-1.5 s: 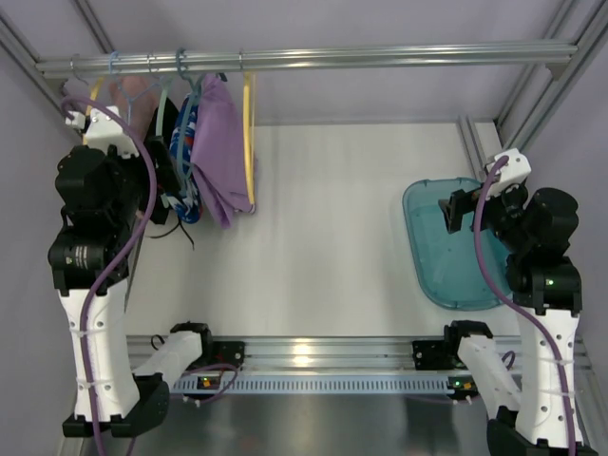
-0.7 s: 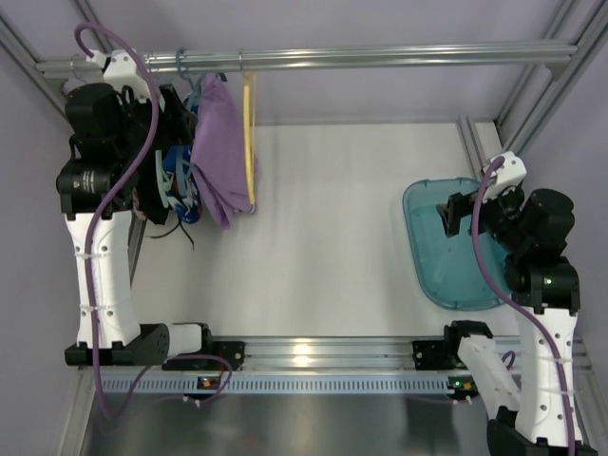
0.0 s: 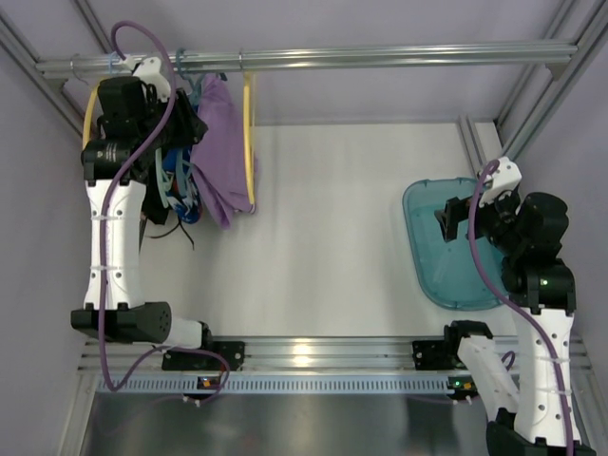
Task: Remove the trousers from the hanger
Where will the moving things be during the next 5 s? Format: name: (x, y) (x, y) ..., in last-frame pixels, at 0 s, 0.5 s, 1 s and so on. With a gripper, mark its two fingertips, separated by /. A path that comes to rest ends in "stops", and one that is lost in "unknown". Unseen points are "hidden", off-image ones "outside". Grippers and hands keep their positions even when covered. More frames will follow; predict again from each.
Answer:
purple trousers: (221, 154) (222, 149) (223, 144) (225, 139) (222, 145) (225, 138) (239, 123) (241, 126) (243, 145) (242, 171) (243, 150)
dark teal plastic hanger: (188, 131) (191, 124) (193, 117) (195, 112) (192, 118) (197, 110) (215, 99) (219, 100) (218, 116) (219, 130) (222, 120)
robot's left gripper: (190, 129)/(205, 128) (199, 127)/(202, 127) (200, 123)/(203, 122) (200, 116)/(204, 116) (195, 120)/(198, 120) (199, 119)/(202, 119) (215, 112)/(218, 113) (211, 110)/(215, 112) (192, 93)/(210, 97) (187, 70)/(218, 78) (208, 110)/(234, 114)
robot's right gripper: (437, 211)/(474, 198) (435, 215)/(471, 201) (434, 216)/(470, 203) (434, 217)/(470, 205) (433, 217)/(469, 205) stops

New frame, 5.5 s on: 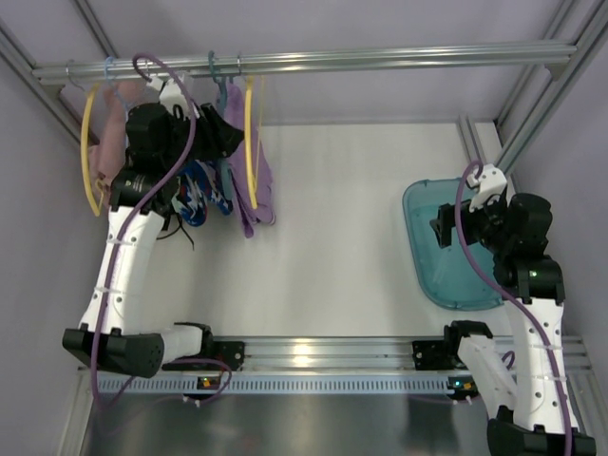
purple trousers: (248, 162) (243, 162) (243, 155) (240, 145) (242, 137) (239, 116) (241, 107) (251, 151) (227, 185) (221, 222) (243, 248)
dark teal plastic hanger: (224, 128) (226, 130) (225, 127) (220, 117) (222, 109) (227, 91) (234, 80) (224, 106) (199, 156) (200, 188) (228, 214)
robot's left gripper: (228, 134)/(243, 133) (250, 141)/(257, 138) (247, 136)/(248, 135) (245, 131)/(246, 131) (245, 132)/(246, 132) (240, 127)/(242, 128) (243, 123)/(245, 124) (233, 142)/(235, 143) (216, 182)/(218, 183) (214, 234)/(216, 235) (213, 291)/(216, 293)

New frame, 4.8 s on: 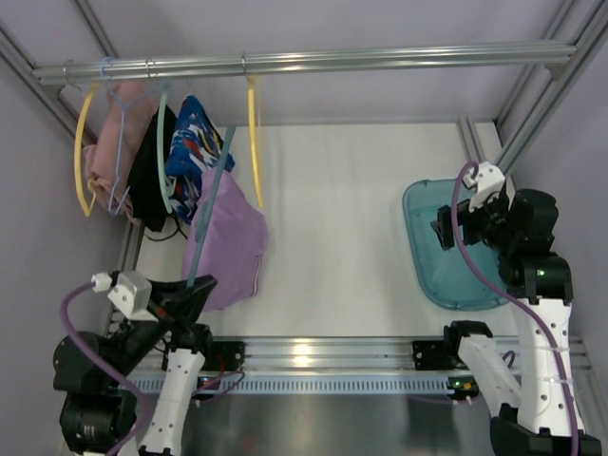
purple trousers: (225, 243) (279, 258) (256, 216) (263, 196) (320, 211) (340, 198) (355, 186) (350, 184) (361, 183) stops
dark teal plastic hanger: (207, 209) (270, 225) (247, 169) (255, 139) (318, 160) (347, 158) (358, 144) (364, 143) stops
robot's left gripper: (211, 273)/(214, 275) (237, 288)/(238, 292) (230, 217)/(231, 219) (257, 175)/(258, 177) (321, 189)/(322, 190) (363, 180)/(366, 180) (372, 165)/(374, 165) (377, 161)/(380, 161) stops
robot's right gripper: (433, 222)/(467, 206) (430, 222)/(465, 205) (425, 219)/(458, 200) (421, 211)/(453, 193) (423, 211)/(458, 192) (403, 213)/(434, 194) (370, 235)/(397, 209) (351, 225)/(377, 199) (356, 210)/(387, 187) (354, 209)/(383, 186) (361, 210)/(391, 184)

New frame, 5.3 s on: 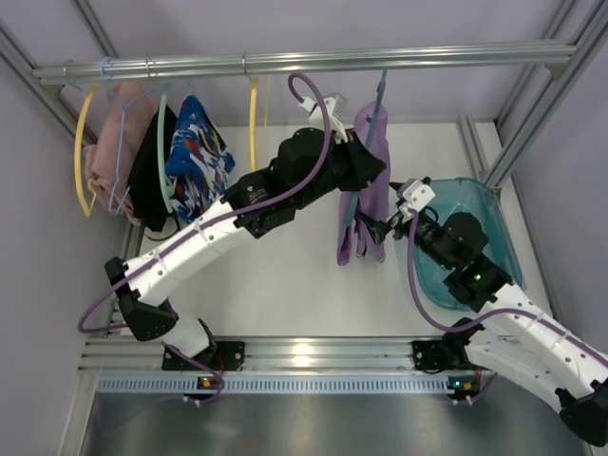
purple trousers: (365, 184) (362, 179) (364, 178) (367, 178) (370, 178) (391, 166) (433, 154) (503, 198) (489, 232) (463, 238) (457, 239)
dark teal plastic hanger: (367, 144) (365, 142) (366, 141) (369, 141) (371, 142) (362, 156) (351, 174) (347, 190) (343, 187) (336, 174) (326, 157)
robot's left gripper: (381, 164)/(383, 164) (381, 161)/(384, 161) (384, 158)/(386, 157) (386, 158)/(388, 158) (386, 160)/(389, 160) (372, 171)/(374, 171) (365, 192)/(367, 191) (357, 218)/(359, 218) (352, 210)/(354, 211) (346, 204)/(349, 204) (347, 200)/(350, 200)
robot's right gripper: (360, 211)/(389, 184) (357, 195)/(389, 174) (358, 186)/(391, 170) (365, 176)/(392, 166) (383, 170)/(383, 170) (404, 162)/(405, 162) (465, 135)/(465, 135) (557, 175)/(558, 175) (504, 212)/(504, 213) (441, 208)/(458, 206) (436, 192)/(477, 186)

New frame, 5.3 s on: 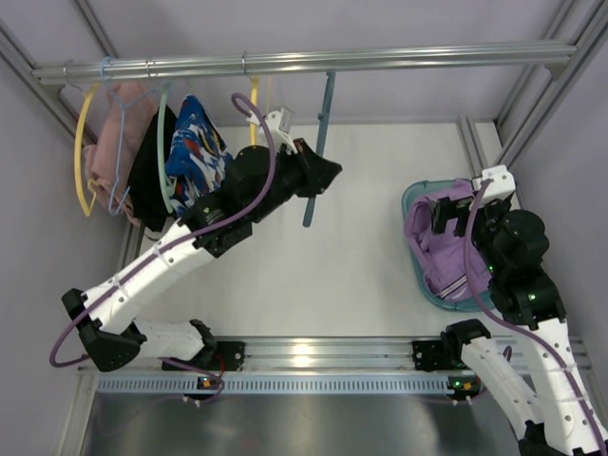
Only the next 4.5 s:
dark teal plastic hanger: (319, 146) (312, 123) (306, 101) (312, 89) (307, 88) (305, 109) (302, 119) stops
robot's left gripper: (337, 167)/(339, 167) (325, 158)/(327, 158) (323, 135)/(325, 135) (329, 122)/(331, 122) (333, 122)/(335, 122) (308, 113)/(326, 107) (289, 121)/(320, 119) (261, 136)/(298, 149) (196, 151)/(238, 168) (154, 209)/(197, 212)
robot's right gripper: (432, 200)/(472, 191) (426, 201)/(465, 190) (423, 202)/(461, 191) (423, 202)/(462, 191) (425, 204)/(463, 192) (424, 205)/(463, 194) (424, 205)/(462, 194) (422, 206)/(460, 194) (417, 208)/(454, 195) (414, 209)/(450, 195)

